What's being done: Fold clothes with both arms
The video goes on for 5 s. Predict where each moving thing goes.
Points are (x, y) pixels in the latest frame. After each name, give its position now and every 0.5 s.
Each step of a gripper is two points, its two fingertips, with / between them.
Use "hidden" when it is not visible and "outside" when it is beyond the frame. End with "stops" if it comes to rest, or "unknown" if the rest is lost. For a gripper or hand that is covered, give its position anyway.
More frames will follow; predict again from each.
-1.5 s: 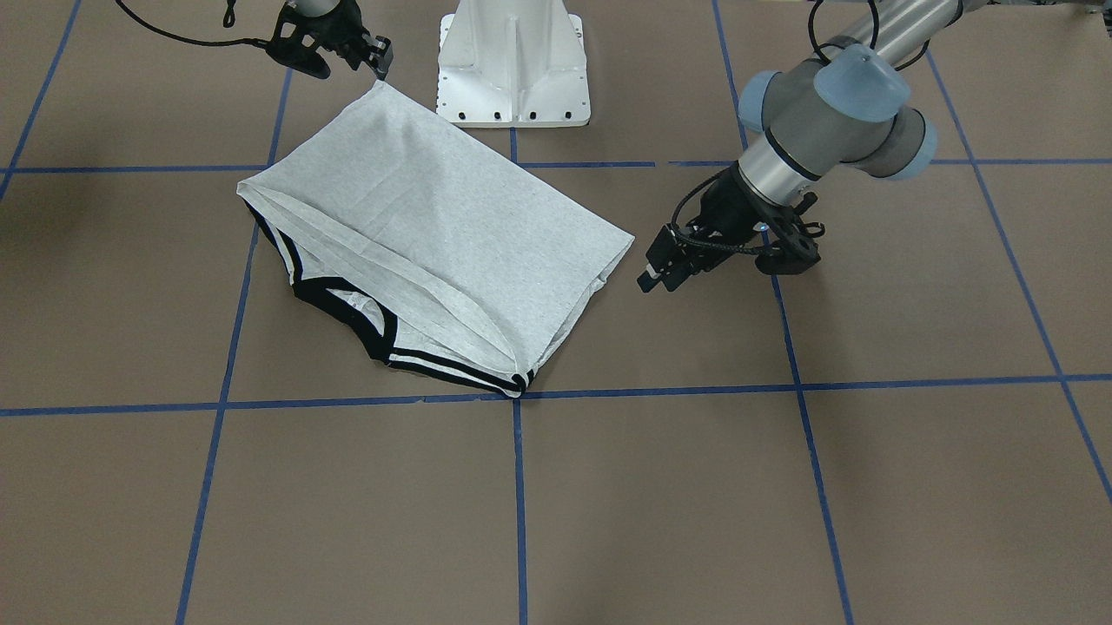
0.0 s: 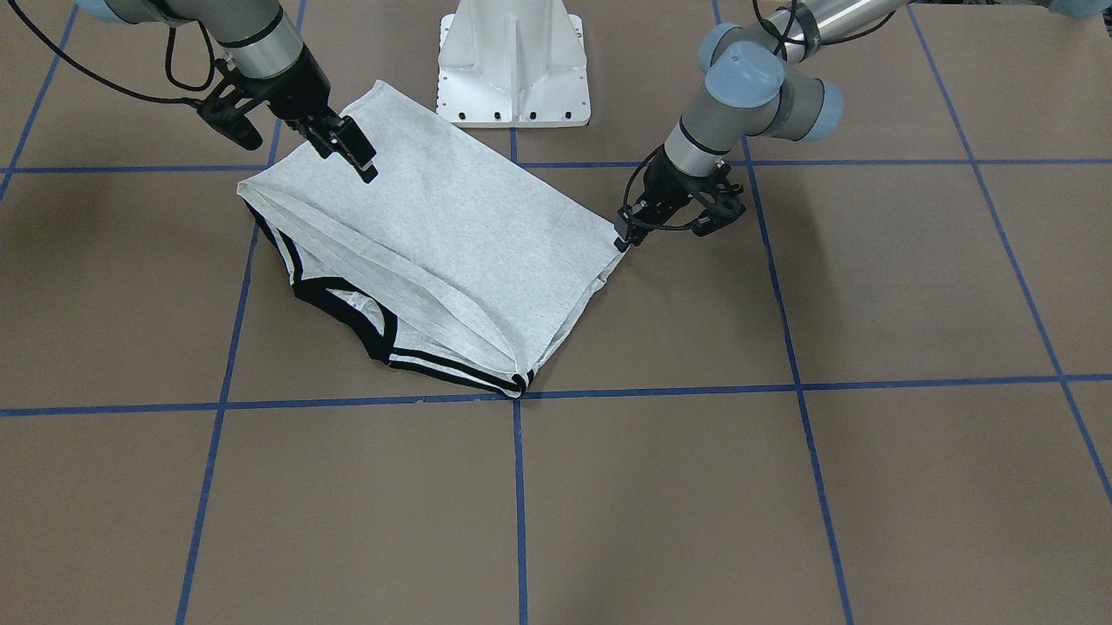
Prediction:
grey T-shirt with black trim: (436, 245) (454, 272) (471, 299) (489, 326) (507, 365) (511, 373) stops
robot's left gripper: (635, 242)/(616, 250) (635, 253)/(634, 254) (661, 326)/(660, 326) (661, 438)/(660, 439) (645, 525)/(643, 526) (675, 507)/(634, 520) (710, 462)/(672, 471) (721, 448)/(683, 456) (725, 445)/(688, 453) (726, 440)/(689, 448) (724, 435)/(686, 443)
robot's right gripper: (371, 180)/(332, 158) (375, 179)/(335, 157) (376, 180)/(336, 158) (383, 178)/(343, 157) (391, 179)/(350, 159) (406, 197)/(365, 178) (444, 216)/(390, 206) (455, 227)/(397, 231) (449, 233)/(392, 239) (409, 253)/(351, 261) (385, 271)/(324, 281)

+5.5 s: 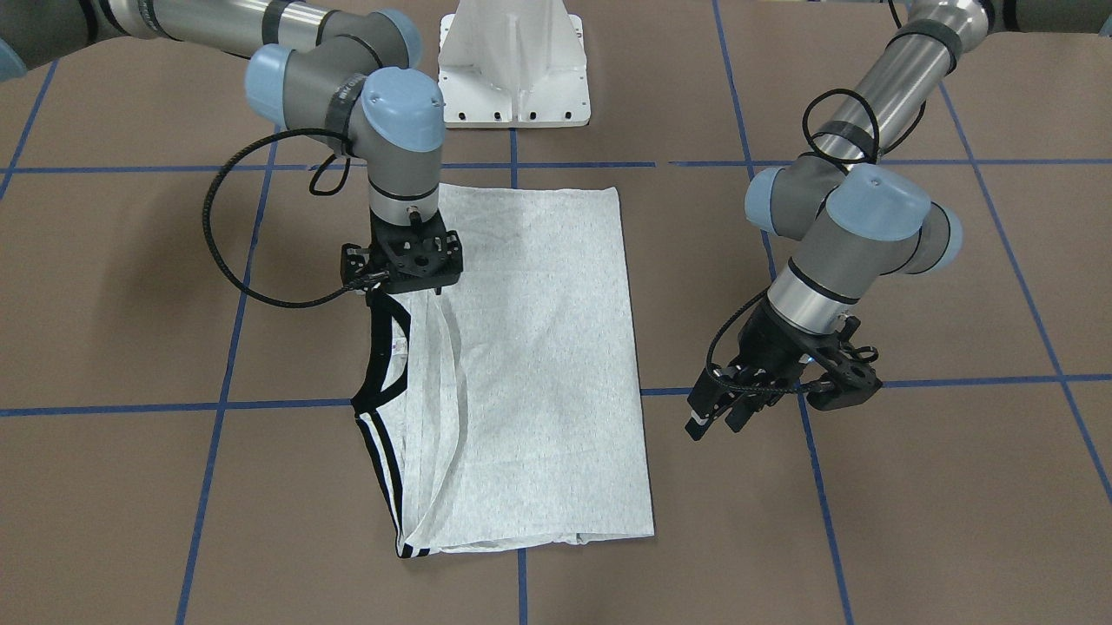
robot's left gripper: (730, 429)/(692, 436) (734, 423)/(697, 429) (734, 420)/(697, 426) (731, 418)/(695, 424) (730, 416)/(693, 421) (728, 412)/(691, 417) (726, 411)/(689, 415) (725, 408)/(688, 412) (729, 403)/(692, 407) stops
robot's right gripper: (432, 291)/(370, 302) (461, 336)/(400, 346) (411, 377)/(346, 388) (399, 359)/(331, 368) (455, 300)/(395, 288) (476, 258)/(432, 231) (462, 230)/(422, 202) (460, 222)/(421, 194) (461, 217)/(422, 189) stops

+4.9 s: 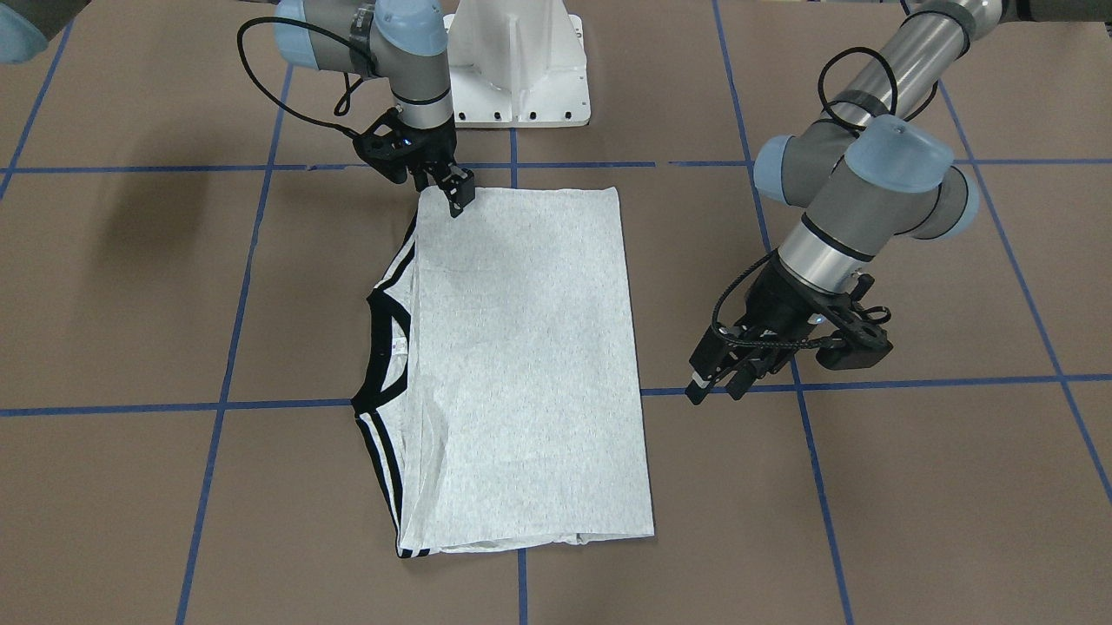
grey T-shirt with black trim: (511, 373) (509, 369) (507, 365) (505, 361) (504, 357) stops
robot's left gripper: (730, 397)/(692, 401) (729, 394)/(691, 398) (732, 386)/(695, 390) (689, 282)/(661, 286) (637, 204)/(614, 211) (618, 179)/(597, 190) (611, 176)/(591, 186) (607, 175)/(590, 184) (601, 175)/(588, 182) (599, 178)/(590, 183) (595, 182)/(594, 182)
robot's right gripper: (456, 215)/(424, 191) (447, 210)/(434, 199) (445, 200)/(439, 196) (435, 191)/(430, 187) stops

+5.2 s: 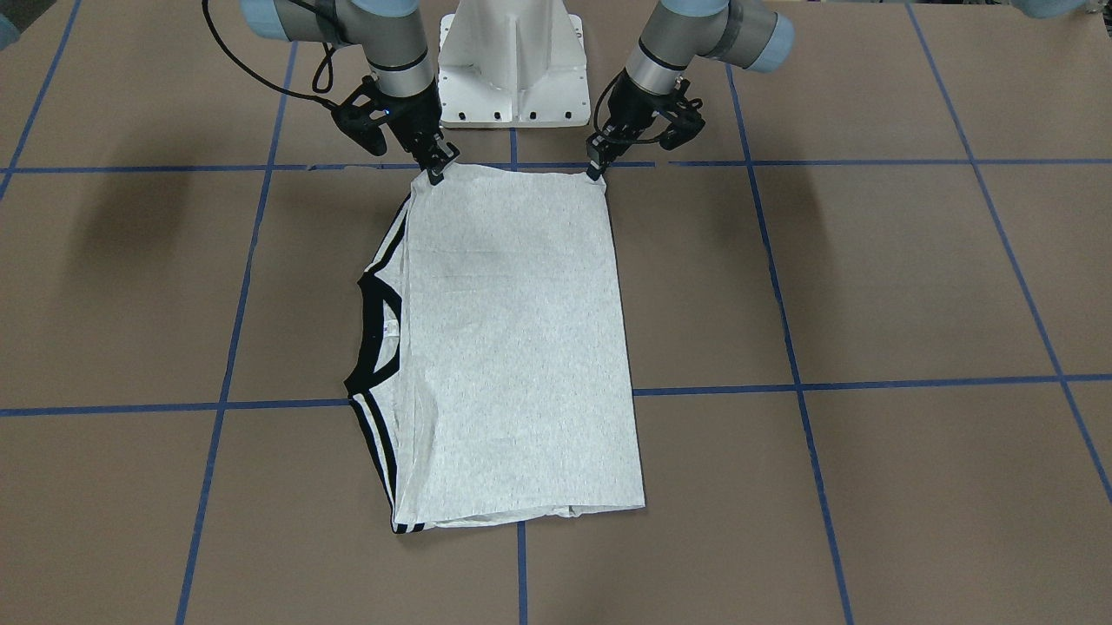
grey T-shirt with black trim: (502, 352) (504, 337) (507, 322) (509, 307) (512, 334) (514, 349) (515, 360) (516, 368) (516, 375) stops
robot's left gripper: (593, 179)/(592, 179) (590, 144)/(589, 145) (582, 97)/(582, 98) (597, 139)/(597, 139) (602, 204)/(601, 205) (620, 268)/(618, 268) (634, 338)/(633, 338) (687, 426)/(672, 434) (711, 435)/(682, 448) (756, 404)/(720, 407) (867, 341)/(824, 329)
robot's right gripper: (437, 183)/(431, 178) (435, 168)/(429, 164) (435, 136)/(430, 132) (433, 175)/(431, 171) (427, 253)/(425, 247) (445, 316)/(442, 309) (455, 371)/(452, 364) (440, 445)/(429, 423) (355, 506)/(321, 456) (248, 485)/(202, 448) (62, 406)/(0, 397)

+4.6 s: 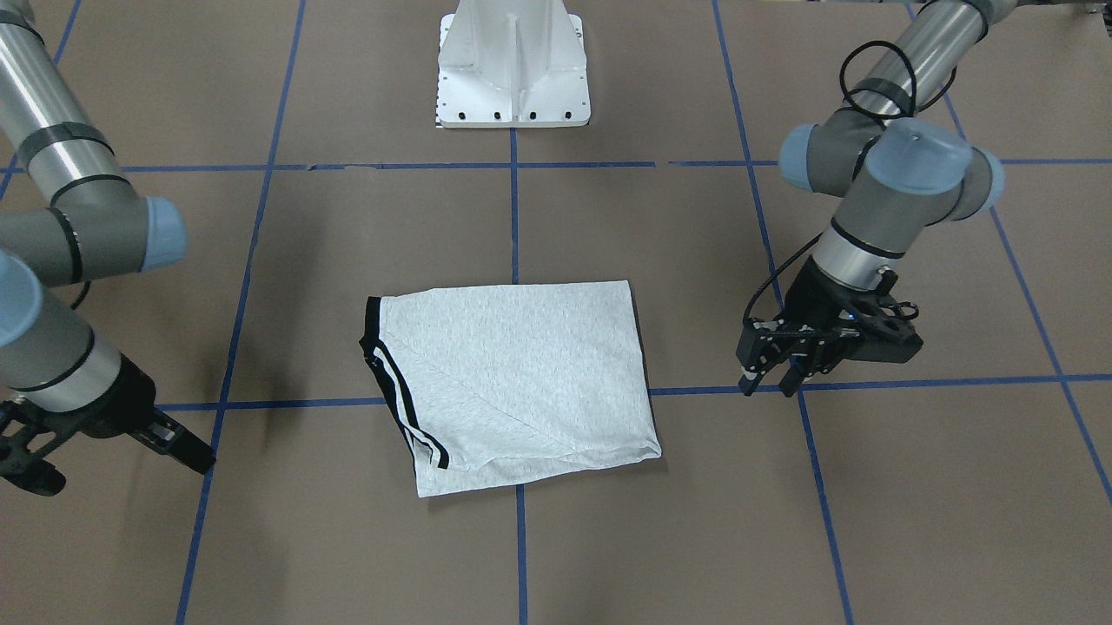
robot's left gripper: (781, 393)/(743, 392) (901, 328)/(854, 313) (1091, 303)/(1014, 280) outside outside stops
robot's right gripper: (214, 469)/(163, 438) (12, 385)/outside outside outside outside outside outside outside stops

